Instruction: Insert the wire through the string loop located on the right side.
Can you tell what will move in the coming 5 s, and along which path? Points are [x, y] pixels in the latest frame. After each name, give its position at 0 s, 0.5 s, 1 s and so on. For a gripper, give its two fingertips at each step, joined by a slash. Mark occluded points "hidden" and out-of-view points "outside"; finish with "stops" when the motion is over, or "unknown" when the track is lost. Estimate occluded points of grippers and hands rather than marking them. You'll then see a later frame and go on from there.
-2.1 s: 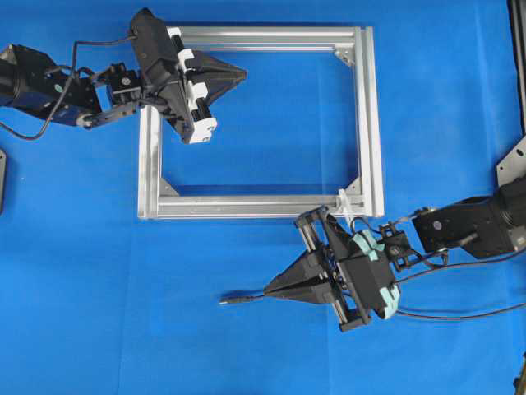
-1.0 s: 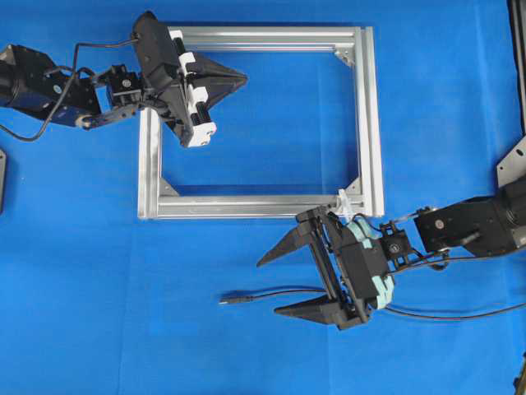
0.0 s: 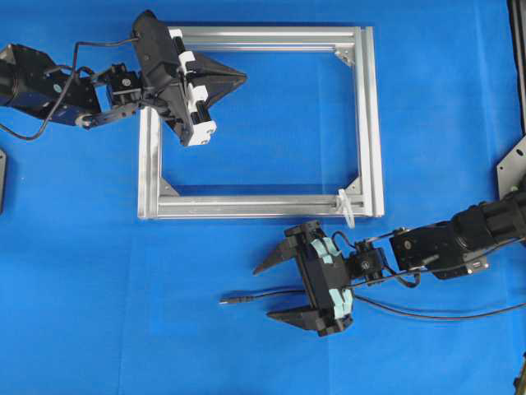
black wire with plug: [370, 303] [370, 301] [370, 294] [370, 294] [370, 293] [370, 292] [370, 291] [373, 290] [400, 270] [425, 251] [445, 234]
robot's right gripper: [268, 323]/[255, 270] [262, 302]/[260, 290] [261, 297]/[261, 295] [263, 297]/[263, 296] [264, 298]/[264, 296] [264, 298]/[264, 296] [265, 298]/[264, 296] [265, 298]/[265, 296] [319, 275]/[319, 274] [394, 248]/[394, 246] [414, 243]/[413, 241]

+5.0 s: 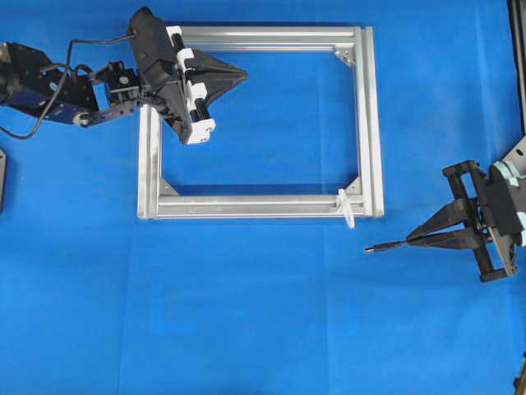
black wire with plug: [445, 236] [444, 215] [443, 205] [442, 200] [442, 200] [442, 200] [442, 200] [437, 201] [421, 210] stops
robot's left gripper: [244, 74]/[245, 77] [244, 75]/[245, 78] [244, 76]/[246, 79] [245, 76]/[246, 79] [244, 76]/[245, 79] [244, 76]/[245, 79] [244, 76]/[246, 79] [244, 76]/[245, 79] [244, 76]/[245, 79] [246, 79]/[247, 83] [253, 175]/[253, 178]
robot's right gripper: [414, 243]/[413, 241] [407, 214]/[407, 212] [406, 207]/[406, 206] [406, 207]/[406, 206] [406, 207]/[406, 206] [406, 207]/[406, 206] [406, 207]/[406, 206] [397, 208]/[396, 206] [360, 211]/[360, 210] [355, 211]/[355, 210] [355, 211]/[355, 210]

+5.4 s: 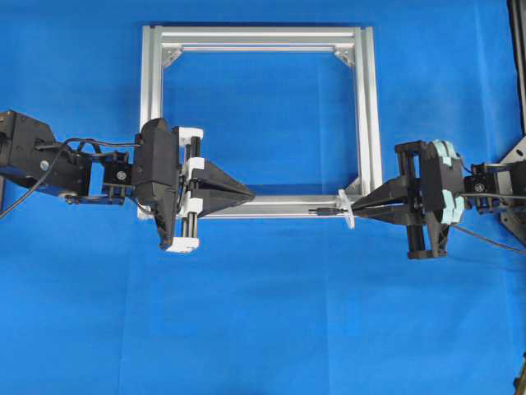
black wire with plug: [417, 211] [417, 211] [417, 211] [417, 211] [417, 211] [417, 211] [417, 211] [417, 211] [417, 211] [417, 212] [408, 216]
robot's left gripper: [250, 196]/[250, 200] [293, 202]/[293, 206] [332, 209]/[332, 213] [331, 202]/[331, 220] [332, 184]/[332, 240] [328, 190]/[328, 242] [328, 189]/[328, 242] [328, 190]/[328, 242] [329, 211]/[329, 219] [329, 211]/[329, 219] [316, 211]/[316, 219]
robot's right gripper: [355, 211]/[355, 210] [355, 211]/[355, 210] [355, 211]/[355, 210] [355, 211]/[355, 210] [355, 211]/[355, 210] [355, 211]/[355, 210] [355, 211]/[355, 210] [355, 211]/[355, 210] [355, 212]/[355, 210] [357, 219]/[356, 199] [359, 236]/[356, 181]

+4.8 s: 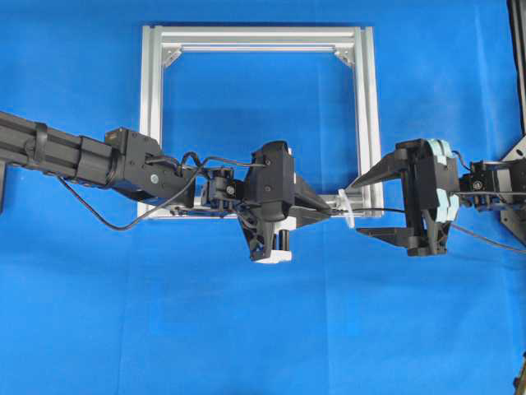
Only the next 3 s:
black wire with plug: [417, 215] [394, 217] [343, 216] [318, 209] stops
robot's left gripper: [329, 211]/[329, 219] [280, 205]/[280, 213] [175, 193]/[174, 200] [123, 187]/[122, 195] [122, 191]/[121, 199] [117, 169]/[113, 218] [121, 163]/[116, 214]
robot's right gripper: [359, 236]/[356, 181] [359, 236]/[356, 182] [359, 236]/[357, 182] [359, 236]/[356, 181] [359, 236]/[356, 181] [359, 236]/[356, 181] [359, 225]/[357, 168]

